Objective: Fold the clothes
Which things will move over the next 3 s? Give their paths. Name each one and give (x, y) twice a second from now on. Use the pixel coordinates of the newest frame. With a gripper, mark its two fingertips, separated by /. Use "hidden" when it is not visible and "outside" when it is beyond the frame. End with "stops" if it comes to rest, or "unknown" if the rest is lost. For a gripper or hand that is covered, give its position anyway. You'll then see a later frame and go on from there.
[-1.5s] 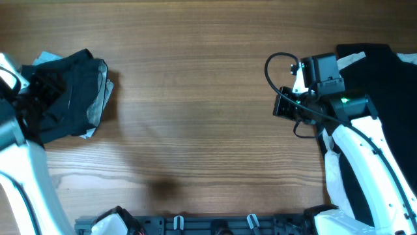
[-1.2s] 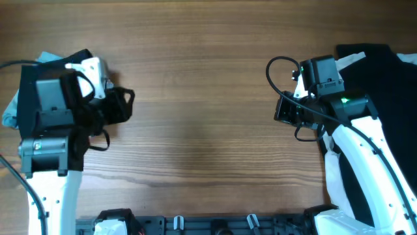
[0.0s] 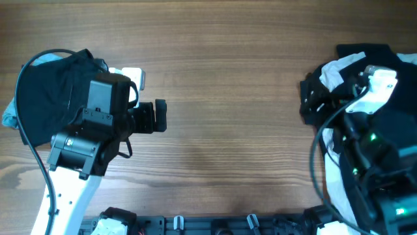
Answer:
robot's left gripper: (128, 104)/(165, 107) (128, 104)/(165, 107) (128, 104)/(165, 107) (125, 107)/(163, 109) (75, 111)/(117, 106) (101, 125)/(135, 121) (104, 126)/(137, 123)
robot's right gripper: (308, 76)/(348, 79) (298, 121)/(334, 119) (296, 120)/(330, 119) stops

